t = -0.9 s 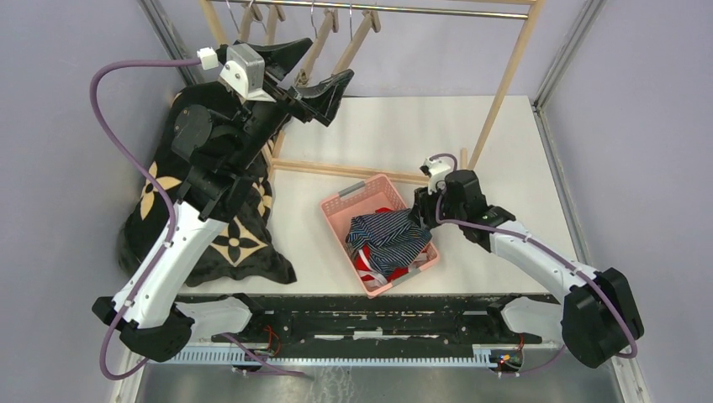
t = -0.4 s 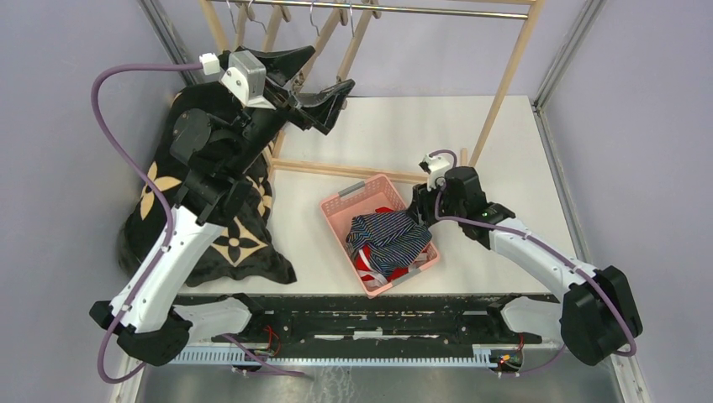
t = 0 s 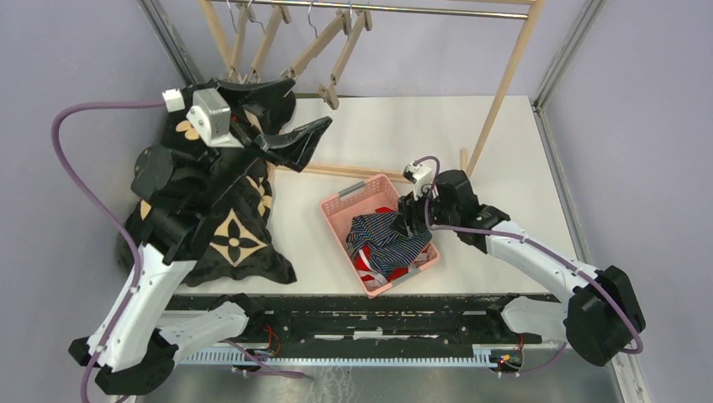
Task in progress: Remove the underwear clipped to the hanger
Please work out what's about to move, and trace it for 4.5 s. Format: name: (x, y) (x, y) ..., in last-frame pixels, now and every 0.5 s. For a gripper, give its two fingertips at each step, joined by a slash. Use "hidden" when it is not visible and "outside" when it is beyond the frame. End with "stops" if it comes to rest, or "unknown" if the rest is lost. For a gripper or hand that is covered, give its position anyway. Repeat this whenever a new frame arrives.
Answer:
navy striped underwear: (388, 239) (389, 239) (383, 228) (365, 228) (362, 236) (369, 231) stops
robot's left gripper: (296, 80)/(329, 114) (286, 116)/(318, 149) (282, 122)/(314, 152) (276, 123)/(310, 149) (280, 124)/(314, 147) (283, 124)/(316, 148) (257, 144)/(293, 160) (248, 157)/(286, 163) (241, 178)/(276, 173) (226, 182)/(260, 172)
robot's right gripper: (389, 226)/(401, 216) (383, 230)/(388, 227) (379, 205)/(379, 205) (359, 204)/(359, 204) (367, 225)/(367, 225) (385, 219)/(385, 219) (376, 201)/(392, 190) (406, 168)/(428, 158) (474, 169)/(507, 168) (501, 168)/(539, 175)

